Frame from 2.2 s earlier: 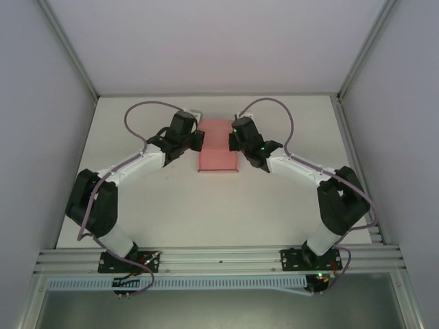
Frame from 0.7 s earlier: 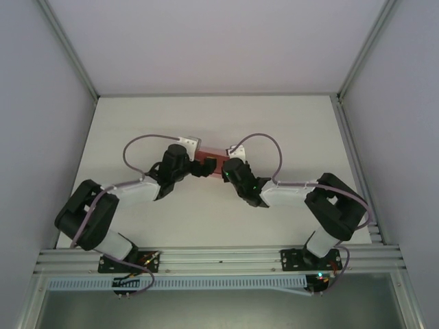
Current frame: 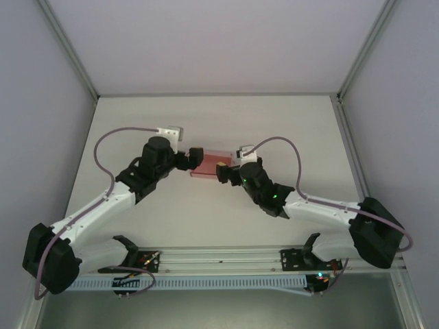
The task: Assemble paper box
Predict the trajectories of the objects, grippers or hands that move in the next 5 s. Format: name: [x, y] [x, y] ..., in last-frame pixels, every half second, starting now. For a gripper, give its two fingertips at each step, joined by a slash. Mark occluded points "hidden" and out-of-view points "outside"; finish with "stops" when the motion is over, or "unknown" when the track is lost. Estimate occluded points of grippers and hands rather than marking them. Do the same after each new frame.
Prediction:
pink paper box: [211, 164] [211, 164] [211, 164] [212, 167] [211, 167] [207, 167] [206, 164] [210, 162] [219, 162] [228, 163] [233, 161]
robot's left gripper: [176, 144]/[199, 147] [171, 137]/[193, 134] [183, 153]/[201, 151] [192, 158]/[201, 158] [197, 157]/[198, 157] [191, 159]/[191, 159] [191, 159]/[191, 159] [183, 147]/[196, 146] [215, 151]/[230, 172] [212, 155]/[225, 177] [215, 158]/[223, 174]
robot's right gripper: [220, 162]/[245, 157] [216, 131]/[242, 130] [220, 155]/[243, 153] [223, 162]/[245, 161] [225, 155]/[247, 158] [221, 160]/[239, 168] [214, 156]/[223, 161] [218, 155]/[223, 159] [237, 152]/[242, 159] [241, 154]/[245, 163] [242, 151]/[246, 160]

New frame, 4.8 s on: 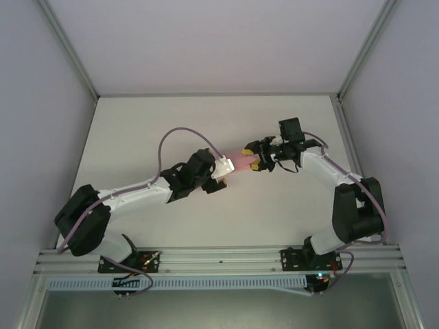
pink paper box: [234, 163] [231, 159] [228, 160] [224, 178] [224, 178] [225, 177] stops
robot's left gripper: [212, 156]/[224, 177] [217, 157]/[222, 167] [214, 159]/[218, 169] [213, 174]/[214, 182] [214, 173]/[215, 182] [214, 169]/[216, 177] [215, 170]/[217, 179] [213, 167]/[217, 179] [204, 151]/[217, 171] [206, 165]/[213, 172] [208, 171]/[209, 172]
robot's right gripper: [242, 152]/[245, 161] [242, 147]/[248, 162] [258, 133]/[272, 143] [244, 161]/[257, 153] [244, 163]/[245, 163] [243, 157]/[243, 157] [245, 160]/[246, 160] [248, 164]/[248, 164] stops

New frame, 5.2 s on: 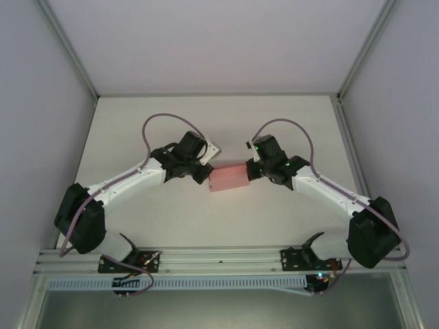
robot's left gripper: [209, 169]/[209, 169] [210, 165]/[210, 165] [209, 163]/[209, 163] [210, 170]/[210, 170] [212, 172]/[212, 172] [205, 174]/[214, 177] [196, 166]/[216, 169] [212, 174]/[213, 174] [208, 171]/[217, 172] [161, 143]/[184, 141] [136, 152]/[161, 146]
robot's right gripper: [249, 164]/[249, 164] [248, 166]/[248, 166] [246, 167]/[247, 167] [246, 172]/[249, 172] [244, 158]/[256, 158] [251, 168]/[257, 169] [251, 168]/[256, 169] [249, 169]/[255, 169] [246, 171]/[257, 168] [223, 180]/[237, 161] [226, 180]/[228, 169]

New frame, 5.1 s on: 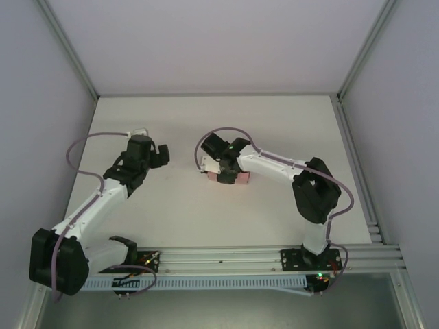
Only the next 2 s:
robot's left gripper: [136, 153]/[161, 147] [126, 152]/[151, 145] [118, 150]/[144, 144] [113, 162]/[138, 157] [116, 153]/[141, 149]
robot's right gripper: [225, 176]/[226, 166] [226, 180]/[223, 164] [222, 181]/[230, 156] [296, 157]/[322, 159] [299, 148]/[323, 152]

